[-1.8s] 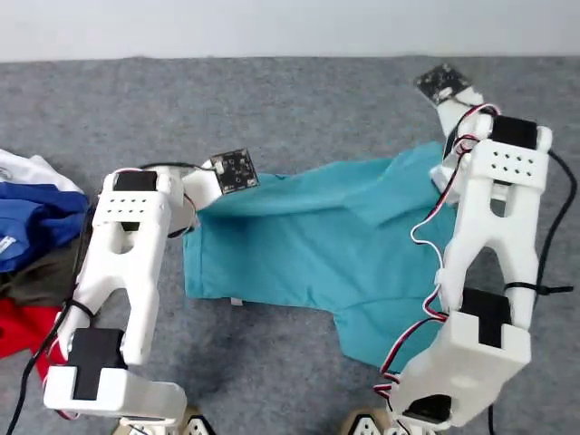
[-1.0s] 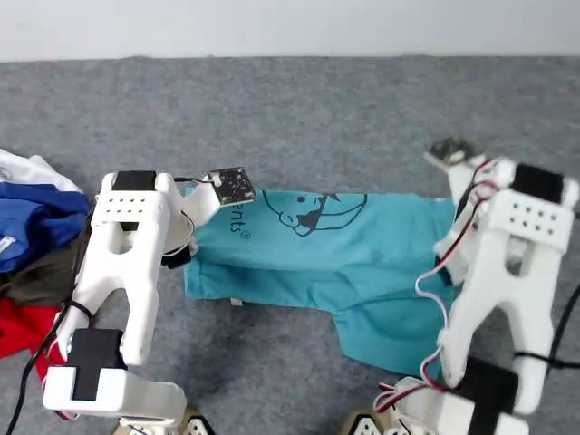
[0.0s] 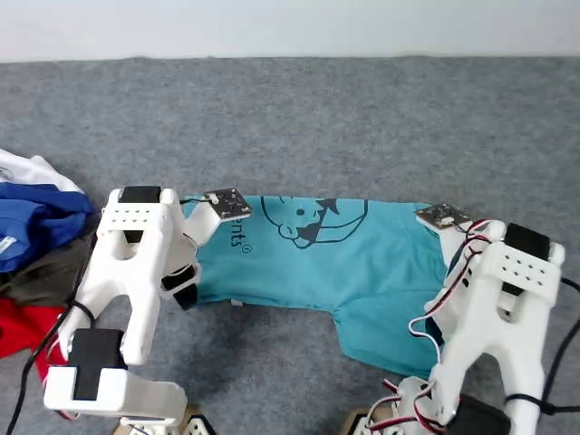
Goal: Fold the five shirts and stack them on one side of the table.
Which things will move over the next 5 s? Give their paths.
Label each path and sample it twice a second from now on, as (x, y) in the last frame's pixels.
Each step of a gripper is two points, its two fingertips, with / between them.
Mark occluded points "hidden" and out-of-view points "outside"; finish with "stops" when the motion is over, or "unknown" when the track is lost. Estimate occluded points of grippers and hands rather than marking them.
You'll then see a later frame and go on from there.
teal shirt: (337, 267) (336, 268) (336, 268) (336, 268) (336, 268) (336, 267) (331, 260) (324, 254) (320, 250) stops
left gripper: (186, 308)/(179, 285) (184, 245)/(172, 227) (263, 251)/(254, 233) (317, 302)/(311, 283) (371, 354)/(368, 333) (397, 363)/(395, 352) (403, 322)/(403, 317) (396, 280)/(394, 274) (382, 255)/(380, 250) (379, 249)/(371, 234) (380, 243)/(370, 225)
right gripper: (435, 340)/(449, 318) (466, 289)/(480, 274) (515, 285)/(531, 275) (517, 309)/(533, 303) (520, 332)/(536, 331) (521, 342)/(536, 343) stops

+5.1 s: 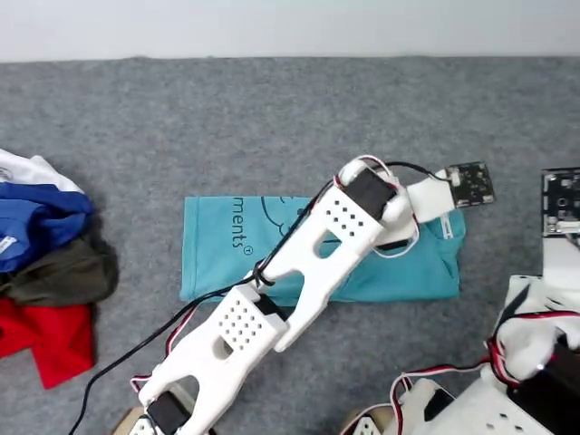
teal shirt: (320, 251) (320, 251) (320, 251) (320, 251) (320, 251) (320, 251) (322, 251) (288, 246) (300, 246) (318, 246) (332, 246)
left gripper: (381, 242)/(371, 224) (367, 272)/(359, 254) (339, 270)/(329, 253) (280, 235)/(259, 222) (242, 234)/(209, 224) (217, 254)/(174, 246) (212, 264)/(202, 259) (173, 241)/(166, 238) (214, 222)/(208, 219) (268, 223)/(262, 220) (316, 237)/(311, 233)

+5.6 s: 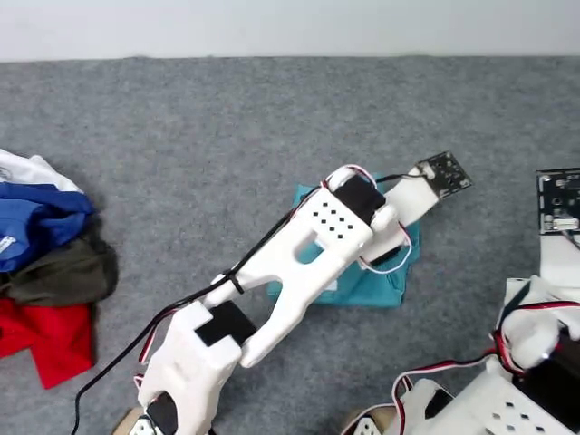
teal shirt: (349, 246) (347, 252) (345, 259) (344, 260) (341, 257) (341, 256) (341, 256) (341, 256) (341, 256) (349, 246) (362, 227)
left gripper: (373, 253)/(369, 248) (340, 237)/(333, 231) (307, 222)/(297, 214) (302, 223)/(292, 216) (290, 219)/(280, 213) (234, 187)/(224, 183) (150, 196)/(140, 194) (114, 203)/(103, 202) stops
right gripper: (520, 343)/(536, 343) (510, 339)/(526, 339) (500, 336)/(517, 335) (451, 320)/(469, 318) (438, 316)/(456, 314) (402, 305)/(420, 299) (382, 285)/(401, 276) (382, 258)/(403, 258) (381, 258)/(397, 258) (392, 243)/(398, 244) (401, 217)/(406, 220)

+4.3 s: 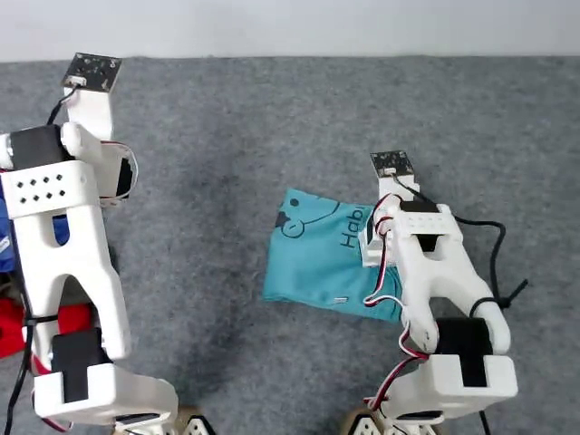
teal shirt: (341, 255) (362, 232) (364, 220) (365, 213) (365, 212) (363, 208) (362, 204) (402, 212) (489, 232) (510, 236) (531, 240)
right gripper: (385, 256)/(391, 255) (402, 225)/(408, 227) (399, 205)/(404, 209) (389, 202)/(406, 207) (378, 214)/(409, 220) (377, 213)/(400, 218) (377, 212)/(391, 217) (416, 220)/(424, 224) (496, 240)/(502, 241) (501, 248)/(507, 250) (506, 257)/(512, 259)

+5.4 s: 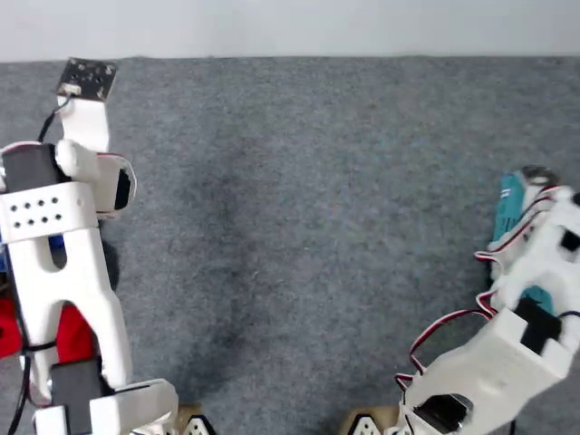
blue shirt: (33, 222) (33, 222) (33, 222) (33, 222) (33, 222) (33, 222) (33, 222) (36, 222) (84, 184) (132, 145) (273, 210)
left gripper: (111, 215)/(101, 213) (112, 227)/(102, 226) (113, 237)/(102, 236) (113, 237)/(102, 236) (102, 238)/(89, 236) (38, 251)/(18, 247) (24, 248)/(2, 242) (32, 234)/(24, 231) (84, 191)/(77, 188) (137, 148)/(129, 146) (316, 201)/(310, 196)
right gripper: (510, 264)/(517, 266) (543, 263)/(549, 266) (567, 265)/(575, 270) (561, 270)/(577, 278) (536, 245)/(556, 253) (490, 255)/(510, 260) (476, 268)/(497, 274) (465, 297)/(488, 296) (468, 295)/(490, 297) (471, 294)/(492, 297) (467, 303)/(488, 305)

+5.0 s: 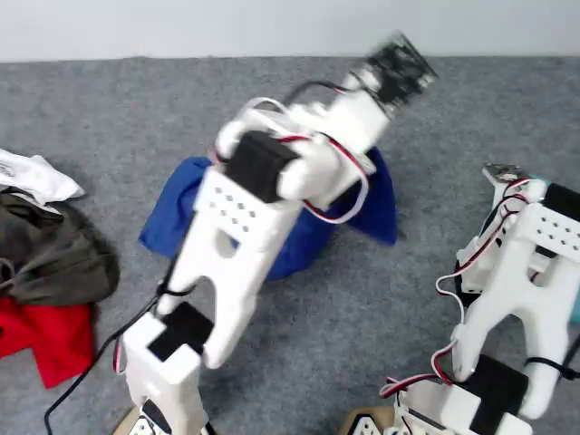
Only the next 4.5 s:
blue shirt: (273, 210) (287, 222) (287, 222) (286, 221) (285, 219) (285, 217) (293, 218) (298, 219) stops
left gripper: (316, 201)/(310, 196) (283, 190)/(260, 179) (195, 215)/(175, 210) (107, 240)/(89, 241) (73, 255)/(57, 257) (76, 262)/(61, 265) stops
right gripper: (467, 303)/(488, 305) (470, 272)/(491, 275) (372, 258)/(392, 253) (274, 243)/(293, 232) (227, 238)/(241, 228) (215, 240)/(220, 236) (235, 227)/(241, 223) (250, 232)/(268, 220) (226, 245)/(248, 228) (231, 256)/(250, 240)

